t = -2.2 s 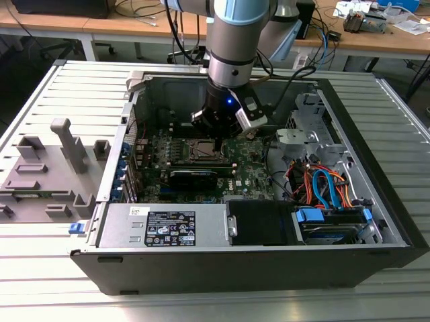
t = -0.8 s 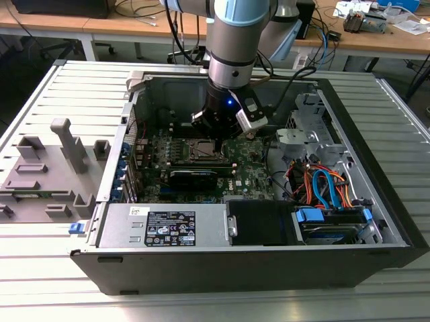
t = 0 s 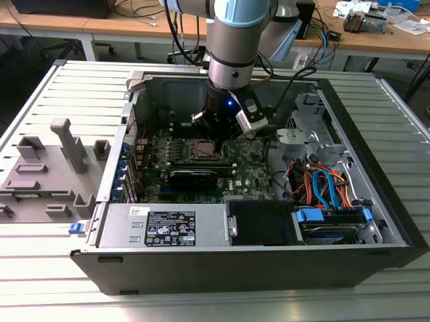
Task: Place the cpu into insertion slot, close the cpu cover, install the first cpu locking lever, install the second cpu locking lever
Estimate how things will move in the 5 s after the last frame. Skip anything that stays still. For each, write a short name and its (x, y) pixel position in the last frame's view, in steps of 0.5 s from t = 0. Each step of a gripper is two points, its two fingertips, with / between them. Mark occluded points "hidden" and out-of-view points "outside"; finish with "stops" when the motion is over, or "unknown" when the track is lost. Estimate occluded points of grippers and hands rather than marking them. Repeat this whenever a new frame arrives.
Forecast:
gripper: (217, 151)/(217, 151) (217, 152)/(217, 152) (218, 154)/(217, 154) (218, 156)/(217, 156) (218, 158)/(218, 158) (218, 160)/(218, 160) (215, 160)/(215, 160) (212, 161)/(212, 161) stops

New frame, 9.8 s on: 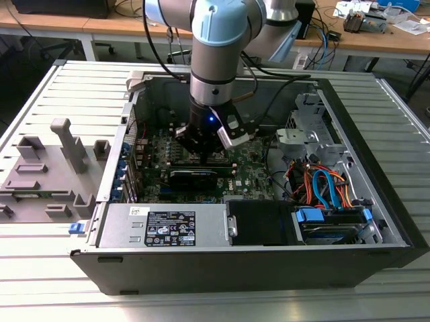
gripper: (203, 163)/(203, 163) (202, 164)/(202, 164) (202, 164)/(202, 164) (199, 164)/(198, 164) (198, 164)/(198, 164) (197, 164)/(197, 164) (196, 165)/(196, 165) (194, 165)/(193, 165) stops

